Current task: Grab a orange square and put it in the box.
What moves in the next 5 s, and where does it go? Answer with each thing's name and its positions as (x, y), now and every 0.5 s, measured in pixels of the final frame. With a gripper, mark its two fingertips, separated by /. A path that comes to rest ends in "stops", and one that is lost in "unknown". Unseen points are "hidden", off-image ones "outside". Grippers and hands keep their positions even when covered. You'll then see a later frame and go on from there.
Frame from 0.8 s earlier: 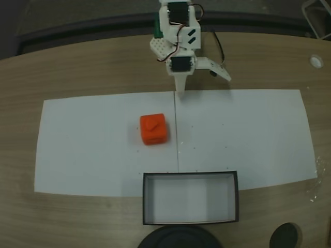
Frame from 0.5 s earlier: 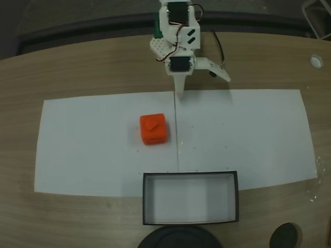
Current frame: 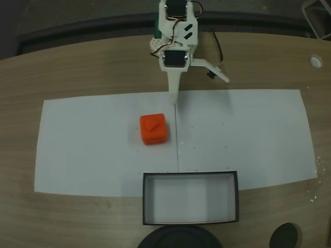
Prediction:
orange cube: (154, 129) (154, 129) (154, 129) (176, 118) (199, 108) (216, 105) (210, 134) (203, 164) (197, 187) (194, 189) (190, 190)
gripper: (173, 105)/(174, 104) (171, 98)/(174, 86) (150, 126)/(157, 103) (149, 131)/(155, 108) (159, 132)/(161, 121) (224, 135)/(218, 128) (207, 190)/(205, 178) (207, 192)/(205, 180) (200, 198)/(198, 186) (196, 195)/(193, 173) (211, 97)/(211, 97)

